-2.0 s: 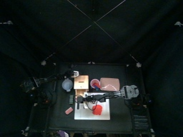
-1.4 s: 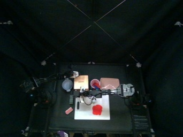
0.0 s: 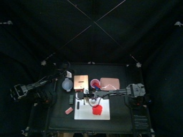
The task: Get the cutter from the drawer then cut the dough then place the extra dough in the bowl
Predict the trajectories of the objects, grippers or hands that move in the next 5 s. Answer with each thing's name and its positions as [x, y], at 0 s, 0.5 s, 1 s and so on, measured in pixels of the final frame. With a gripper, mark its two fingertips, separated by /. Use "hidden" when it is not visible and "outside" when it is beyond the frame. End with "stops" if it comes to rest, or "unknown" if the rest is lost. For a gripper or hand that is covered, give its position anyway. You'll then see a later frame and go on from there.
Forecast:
round metal cutter: [94, 100] [94, 100] [94, 100] [94, 100] [94, 100] [94, 100] [94, 100] [94, 101] [95, 102] [96, 103] [97, 107]
robot's left gripper: [75, 72]/[76, 73] [76, 90]/[76, 93] [86, 96]/[85, 102] [91, 97]/[90, 103] [92, 97]/[92, 102] [92, 97]/[92, 102] [92, 97]/[92, 102] [92, 97]/[92, 102] [92, 99]/[92, 103] [92, 97]/[91, 104] [91, 97]/[90, 103]
robot's right gripper: [80, 98]/[80, 97] [95, 100]/[95, 99] [98, 104]/[98, 98] [96, 104]/[95, 98] [95, 102]/[95, 97] [95, 102]/[95, 97] [95, 102]/[95, 97] [95, 101]/[95, 99] [96, 103]/[95, 100] [97, 105]/[96, 102] [99, 110]/[99, 107]

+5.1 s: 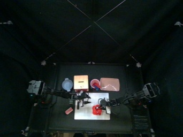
robot's left gripper: [91, 97]/[90, 103] [91, 97]/[90, 103] [90, 97]/[90, 103] [90, 97]/[90, 103] [91, 97]/[91, 103] [94, 104]/[93, 110] [94, 106]/[94, 112] [96, 106]/[96, 112] stops
robot's right gripper: [99, 110]/[99, 107] [99, 110]/[99, 107] [99, 112]/[98, 106] [100, 113]/[99, 106] [104, 107]/[103, 100] [106, 107]/[105, 101] [104, 110]/[103, 103] [102, 111]/[101, 105] [101, 113]/[100, 106] [101, 112]/[100, 107] [101, 112]/[100, 108]

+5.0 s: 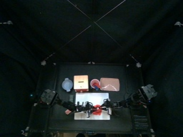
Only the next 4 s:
robot's right gripper: [101, 112]/[100, 108] [101, 112]/[100, 108] [101, 112]/[100, 108] [101, 111]/[100, 108] [101, 112]/[100, 108] [101, 113]/[100, 108] [101, 113]/[100, 107] [101, 112]/[100, 106] [99, 111]/[98, 105]

